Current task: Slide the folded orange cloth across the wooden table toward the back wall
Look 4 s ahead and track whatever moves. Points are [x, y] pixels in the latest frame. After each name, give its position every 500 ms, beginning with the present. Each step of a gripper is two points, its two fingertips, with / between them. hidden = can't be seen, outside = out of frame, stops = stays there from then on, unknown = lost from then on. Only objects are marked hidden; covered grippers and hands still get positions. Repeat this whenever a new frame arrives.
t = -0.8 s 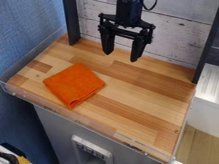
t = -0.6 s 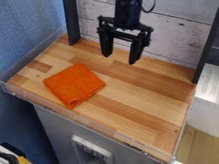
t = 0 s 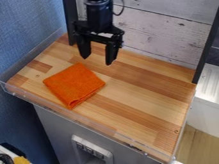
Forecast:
folded orange cloth: [74, 85] [74, 85] [74, 85] [74, 85] [74, 85] [75, 83] [77, 79] [82, 72] [86, 68]
black robot gripper: [85, 59]/[108, 65] [71, 60]/[93, 66] [64, 59]/[82, 64] [66, 67]/[76, 70] [71, 80]/[75, 81] [73, 85]/[77, 86] [76, 82]/[79, 83] [81, 75]/[84, 76] [85, 70]/[88, 71]

